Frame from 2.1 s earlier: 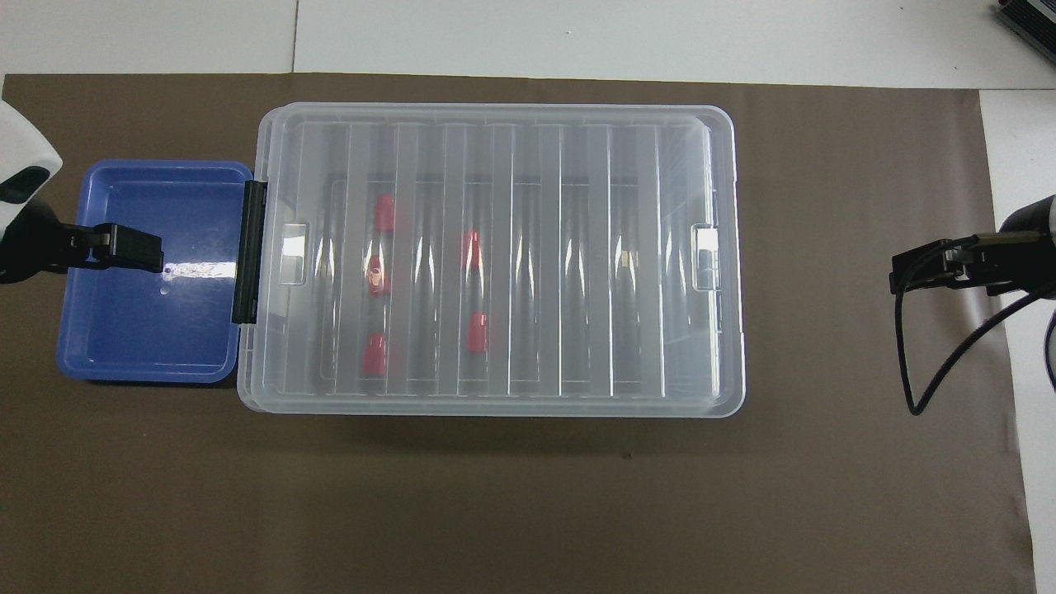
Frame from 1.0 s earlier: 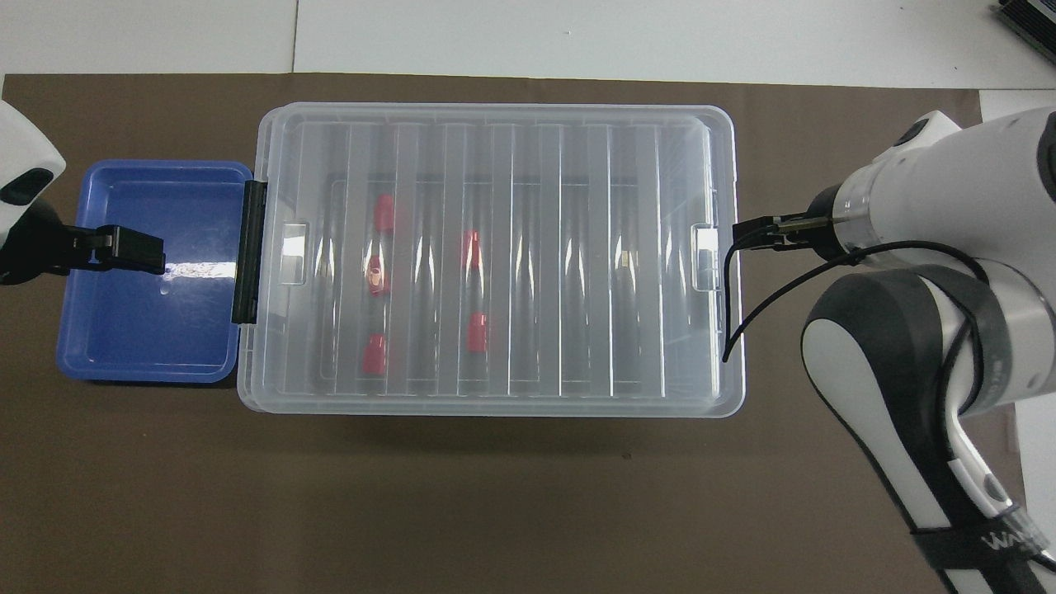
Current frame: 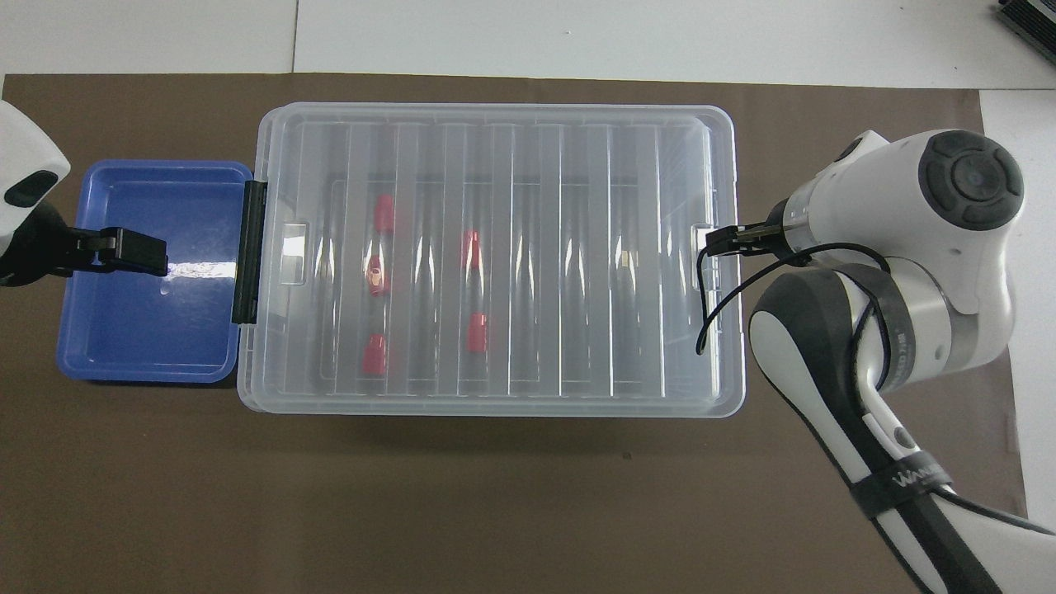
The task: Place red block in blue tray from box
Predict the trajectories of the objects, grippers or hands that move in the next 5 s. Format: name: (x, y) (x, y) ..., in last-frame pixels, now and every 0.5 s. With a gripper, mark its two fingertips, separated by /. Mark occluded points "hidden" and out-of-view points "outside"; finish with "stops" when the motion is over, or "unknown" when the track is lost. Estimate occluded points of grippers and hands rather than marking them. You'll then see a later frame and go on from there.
clear plastic box lid: (497, 257) (514, 257) (541, 257) (565, 257) (590, 257) (624, 257) (641, 257) (648, 258) stops
robot's left gripper: (155, 263)/(66, 264) (157, 263)/(67, 265) (159, 263)/(70, 264) (173, 256)/(85, 262) (209, 247)/(125, 260) (282, 249)/(206, 270) (339, 254)/(270, 278) (363, 246)/(299, 269) (380, 263)/(318, 283) (402, 265)/(344, 283) (408, 268)/(353, 284)
robot's right gripper: (789, 241)/(722, 246) (806, 236)/(738, 244) (836, 231)/(765, 239) (861, 231)/(790, 238) (890, 234)/(817, 239) (916, 236)/(842, 240) (936, 238)/(861, 242) (943, 241)/(867, 245) (950, 244)/(874, 247) (979, 237)/(897, 235) (1022, 274)/(933, 264)

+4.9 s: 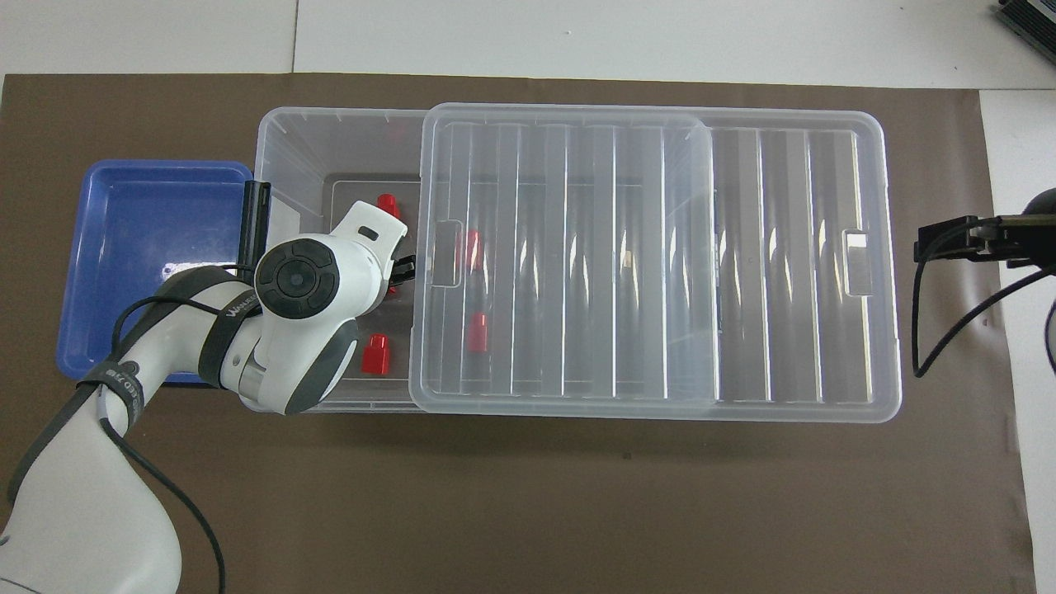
red block: (380, 277) hidden hidden (381, 274) (376, 265) (360, 260) (344, 256) (304, 254) (289, 252) (167, 253) (125, 255)
robot's left gripper: (408, 268)/(352, 285) (411, 270)/(357, 286) (408, 271)/(361, 285) (392, 273)/(372, 279) (377, 257)/(356, 264) (362, 253)/(340, 260) (347, 246)/(323, 253) (316, 246)/(290, 253) (264, 246)/(236, 252) (181, 246)/(151, 250) (111, 253)/(81, 254)
robot's right gripper: (1022, 269)/(933, 261) (1004, 279)/(915, 267) stops

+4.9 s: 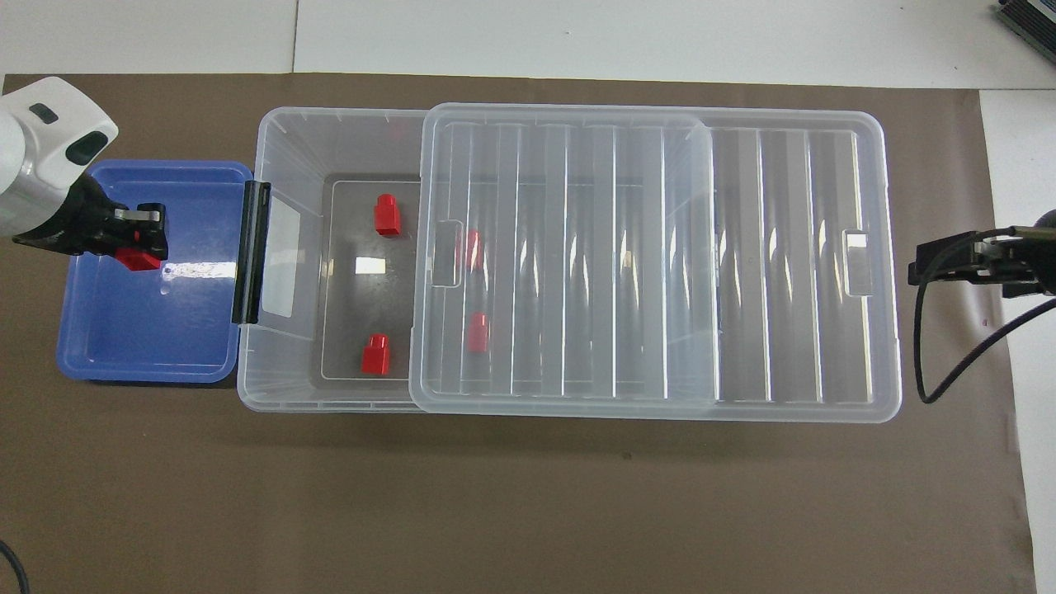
red block: (139, 254) (67, 257) (100, 253) (116, 274) (144, 278) (162, 280) stops
robot's left gripper: (121, 252)/(91, 254) (82, 258)/(52, 258) (120, 260)/(94, 259) (123, 279)/(99, 278) (156, 284)/(134, 284) (172, 281)/(151, 283) (183, 281)/(140, 284) (164, 259)/(99, 263) (84, 257)/outside (73, 287)/outside (89, 286)/outside
robot's right gripper: (1004, 286)/(917, 274) (1004, 286)/(917, 274) (1004, 286)/(917, 274) (1005, 286)/(917, 274) (1005, 286)/(917, 274) (1005, 286)/(917, 274) (1005, 286)/(917, 274) (1005, 286)/(917, 274) (1004, 286)/(916, 274) (993, 272)/(918, 267) (961, 266)/(956, 267)

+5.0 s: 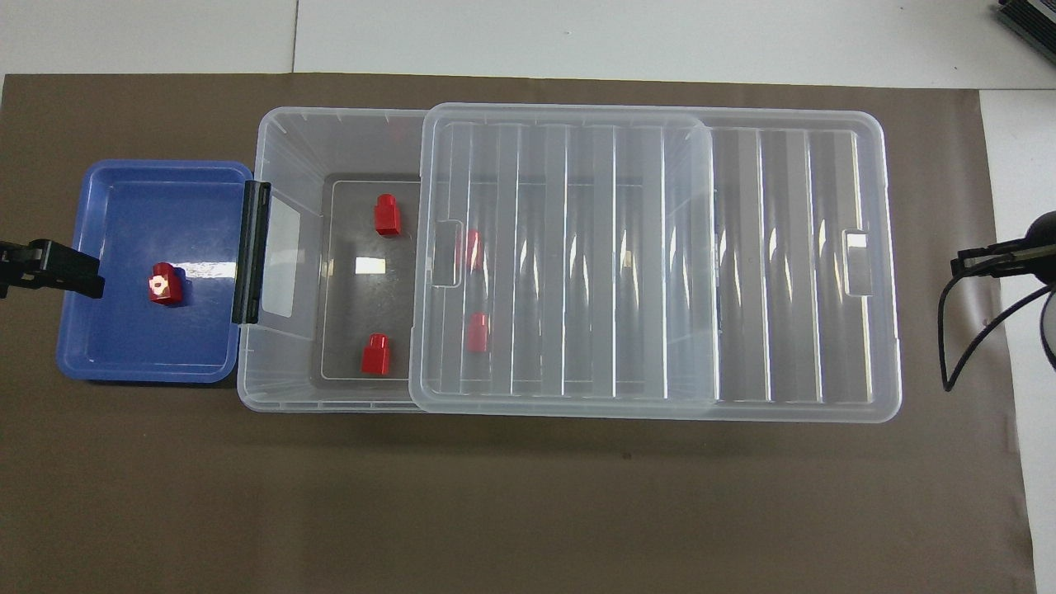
clear plastic box lid: (653, 261) (653, 261) (630, 261) (593, 259) (540, 259) (518, 259) (500, 259) stops
robot's left gripper: (89, 286)/outside (86, 286)/outside (124, 283)/(34, 282) (103, 282)/(11, 284) stops
robot's right gripper: (956, 265)/(954, 265) (903, 251)/(902, 251) (867, 243)/(866, 243) (811, 240)/(810, 240) (773, 240)/(773, 240) (751, 240)/(750, 240) (745, 241)/(744, 241) (739, 243)/(738, 243) (774, 235)/(773, 235) (892, 236)/(833, 239) (977, 274)/(885, 269)

